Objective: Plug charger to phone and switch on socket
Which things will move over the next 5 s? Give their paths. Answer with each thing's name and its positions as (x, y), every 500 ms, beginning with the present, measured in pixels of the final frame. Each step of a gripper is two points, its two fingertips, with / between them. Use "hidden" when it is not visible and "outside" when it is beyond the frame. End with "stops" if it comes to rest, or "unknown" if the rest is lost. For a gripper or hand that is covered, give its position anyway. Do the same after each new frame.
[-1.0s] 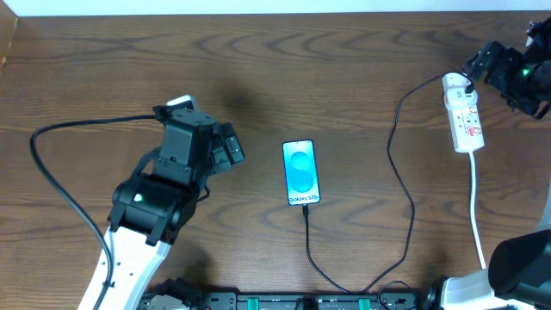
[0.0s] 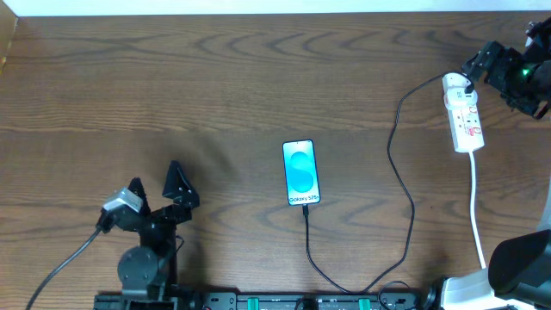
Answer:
robot's left gripper: (138, 176)/(175, 162) (148, 178)/(191, 170) (149, 177)/(194, 172) stops
robot's right gripper: (466, 65)/(503, 90) (466, 65)/(503, 90) (466, 65)/(503, 90) (466, 65)/(503, 90) (466, 65)/(503, 90) (466, 65)/(503, 90) (466, 65)/(504, 90) (447, 47)/(493, 62) (435, 114)/(477, 127) (435, 150)/(477, 161) (434, 166)/(476, 178)

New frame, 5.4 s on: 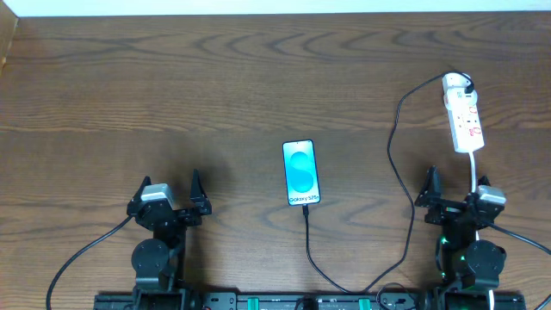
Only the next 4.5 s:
robot's right gripper: (433, 169)/(479, 177) (424, 171)/(474, 174) stops

